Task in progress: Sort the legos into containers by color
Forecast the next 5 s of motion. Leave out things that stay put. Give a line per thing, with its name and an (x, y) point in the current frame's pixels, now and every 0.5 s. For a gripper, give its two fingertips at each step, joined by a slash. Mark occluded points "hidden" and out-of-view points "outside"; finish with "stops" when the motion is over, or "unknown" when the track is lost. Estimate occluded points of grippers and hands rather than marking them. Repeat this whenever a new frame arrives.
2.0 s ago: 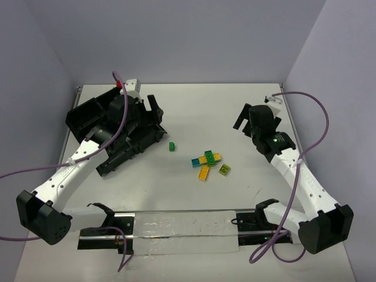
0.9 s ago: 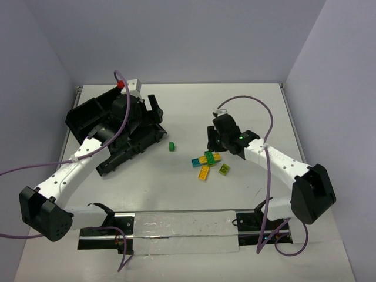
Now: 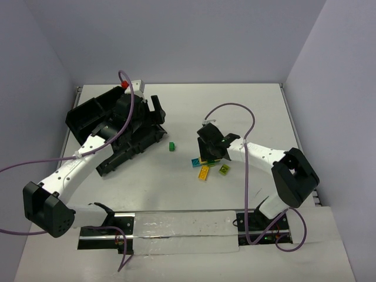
long dark green brick: (210, 158) (209, 157) (206, 148) (204, 147) (202, 146) (201, 145) hidden hidden (192, 126) (155, 120) (143, 131)
long yellow plate: (210, 159) (209, 158) (206, 150) (204, 149) (203, 149) (202, 146) (202, 142) (208, 135) (210, 133) (210, 133) hidden
blue brick: (199, 162) (197, 162) (194, 153) (193, 152) (191, 151) (189, 150) (189, 146) (197, 141) stops
long lime brick: (210, 160) (209, 160) (206, 152) (204, 150) (202, 150) (200, 148) (202, 143) (208, 136) (210, 135) hidden hidden
robot's left gripper: (145, 115)/(164, 113) (145, 115)/(165, 113) (169, 137)/(187, 137) (185, 149)/(197, 145) (189, 151)/(198, 147) (192, 151)/(196, 149) (194, 147)/(200, 144) (185, 141)/(199, 137) (132, 115)/(146, 106) (117, 120)/(132, 109) (117, 125)/(132, 114)
robot's right gripper: (204, 157)/(215, 155) (206, 158)/(212, 157) (204, 150)/(210, 149) (202, 149)/(209, 148) (201, 147)/(208, 147) (198, 145)/(205, 144) (213, 136)/(220, 136) (214, 136)/(221, 136) (194, 129)/(200, 129) (152, 119)/(159, 118) (136, 125)/(148, 123)

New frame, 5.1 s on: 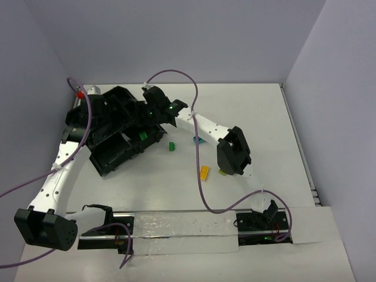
small dark green brick: (172, 146) (172, 146) (172, 146) (168, 139) (157, 123) (150, 129) (150, 130) (151, 129) hidden hidden (151, 129)
yellow brick: (204, 173) (204, 173) (204, 173) (204, 173) (204, 173) (204, 173) (204, 173) (204, 172) (191, 150) (158, 122) (125, 109)
robot's left gripper: (117, 125)/(132, 114) (148, 136)/(162, 132) (166, 144)/(179, 143) (171, 144)/(174, 144) (149, 112)/(152, 111) (134, 123)/(142, 120) (184, 140)/(200, 142) (197, 167)/(211, 173) (201, 163)/(206, 165) (137, 105)/(143, 103) (121, 108)/(125, 104)
robot's right gripper: (136, 125)/(149, 123) (203, 116)/(216, 118) (213, 124)/(227, 128) (214, 124)/(228, 128) (214, 125)/(228, 128) (214, 125)/(229, 129) (227, 127)/(242, 132) (231, 125)/(246, 131) (231, 125)/(246, 131) (228, 125)/(243, 130) (226, 125)/(241, 130)

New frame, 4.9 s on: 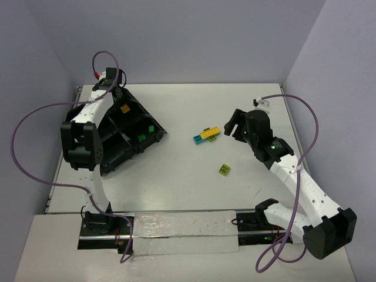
small dark green brick: (216, 133) (216, 133) (216, 133) (216, 133) (216, 133) hidden (215, 129) (212, 124) (212, 118) (208, 114) (198, 112)
long yellow plate: (210, 133) (210, 133) (210, 133) (210, 133) (210, 133) (209, 131) (208, 131) (205, 128) (204, 124) (201, 121) (192, 118)
yellow brick: (124, 107) (130, 119) hidden (130, 119) (130, 119) (130, 119) (130, 119) (130, 119) (130, 119) (130, 119) hidden
blue brick: (200, 139) (200, 139) (200, 139) (200, 139) (200, 139) (201, 139) (202, 142) (202, 140) (202, 136) (200, 133) (192, 130)
long lime brick: (210, 135) (210, 135) (210, 135) (210, 135) (210, 134) (210, 133) (210, 133) (209, 129) (208, 123) (206, 120) (197, 118)
robot's left gripper: (120, 107)/(125, 104) (119, 113)/(133, 106) (177, 112)/(193, 113) (199, 129)/(212, 138) (204, 128)/(214, 136) (206, 130)/(210, 133) (203, 130)/(208, 131) (202, 132)/(205, 131) (202, 124)/(203, 122) (199, 123)/(201, 121) (189, 123)/(193, 121)
robot's right gripper: (226, 125)/(241, 130) (226, 126)/(241, 131) (230, 125)/(246, 130) (232, 125)/(248, 131) (233, 126)/(248, 131) (233, 126)/(248, 132) (229, 128)/(244, 133) (215, 131)/(229, 135) (211, 128)/(222, 132) (209, 126)/(218, 130) (206, 126)/(215, 130)

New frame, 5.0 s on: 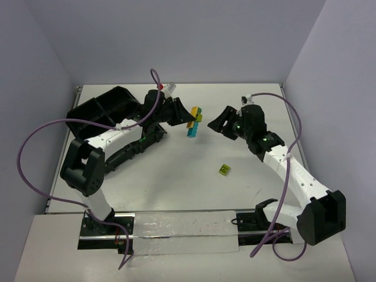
small dark green brick: (199, 111) (195, 118) (195, 119) (194, 120) (194, 121) (194, 123) (195, 126) (194, 130) (194, 130) hidden (194, 130)
long yellow plate: (192, 118) (189, 124) (189, 125) (189, 126) (188, 127) (188, 128) (187, 130) stops
blue brick: (193, 130) (189, 136) (188, 137) (188, 138) (187, 139) (186, 139) (184, 142) (183, 145) (183, 145) (183, 145) (182, 142)
long lime brick: (197, 118) (194, 125) (193, 125) (193, 126) (197, 136) (200, 144) (201, 147) stops
robot's left gripper: (190, 120)/(194, 119) (187, 126)/(191, 125) (187, 128)/(191, 127) (187, 128)/(191, 127) (186, 128)/(191, 127) (187, 124)/(191, 124) (185, 132)/(189, 131) (184, 135)/(188, 135) stops
robot's right gripper: (208, 124)/(218, 129) (198, 127)/(208, 131) (193, 126)/(202, 130) (194, 127)/(197, 129) (198, 130)/(201, 132) (201, 142)/(210, 145) (203, 130)/(212, 128) (194, 133)/(202, 126) (190, 136)/(198, 128) stops

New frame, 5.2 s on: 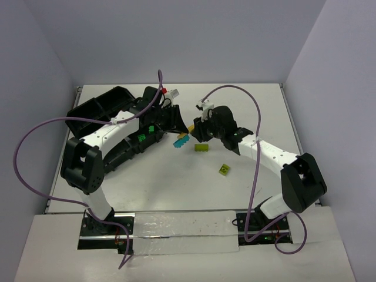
long dark green brick: (141, 137) (141, 137) (141, 137) (141, 137) (141, 137) (141, 137) (141, 137) (142, 136) (143, 135) (148, 131) (147, 133)
small dark green brick: (151, 129) (151, 129) (151, 129) (151, 129) (151, 129) (151, 129) (151, 128) (151, 127) (152, 126) (157, 122) (156, 123)
long yellow plate: (186, 131) (184, 130) (174, 124) (150, 108) (133, 107) (127, 114) (128, 114) (130, 112) (130, 111) (132, 107) (135, 111)
blue brick: (182, 141) (203, 155) (220, 166) stops
robot's left gripper: (183, 132)/(188, 131) (181, 130)/(186, 129) (175, 129)/(180, 128) (145, 107)/(151, 106) (126, 106)/(132, 105) (124, 118)/(129, 117) (122, 114)/(132, 111) (113, 121)/(131, 115) (112, 131)/(129, 123) (142, 128)/(155, 121) (145, 112)/(159, 106)
robot's right gripper: (193, 134)/(199, 130) (203, 138)/(209, 136) (208, 137)/(214, 136) (215, 140)/(221, 140) (220, 145)/(227, 145) (219, 145)/(226, 146) (219, 145)/(225, 146) (218, 146)/(225, 146) (218, 145)/(225, 145) (218, 144)/(225, 145) (214, 143)/(221, 143)

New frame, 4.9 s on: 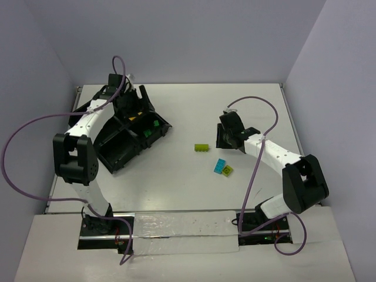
small dark green brick: hidden (200, 133) (168, 133) (150, 124) (149, 129) (148, 131) hidden hidden hidden hidden (148, 131)
long lime brick: (201, 147) (201, 147) (201, 147) (201, 147) (201, 147) (201, 147) (201, 147) (201, 147) (194, 141) (160, 130) (126, 127)
robot's left gripper: (140, 115)/(154, 109) (164, 116)/(174, 112) (129, 111)/(142, 103) (111, 107)/(126, 97) (111, 111)/(127, 101) (145, 119)/(162, 118) (191, 138)/(205, 147) (193, 141)/(206, 151) (200, 143)/(203, 146) (153, 111)/(158, 112) (118, 136)/(122, 135)
robot's right gripper: (218, 144)/(224, 145) (200, 135)/(205, 134) (168, 136)/(173, 133) (148, 123)/(154, 121) (141, 124)/(155, 118) (200, 117)/(217, 117) (232, 124)/(248, 130) (231, 126)/(247, 131) (229, 126)/(245, 130) (227, 124)/(243, 128) (225, 123)/(241, 127)

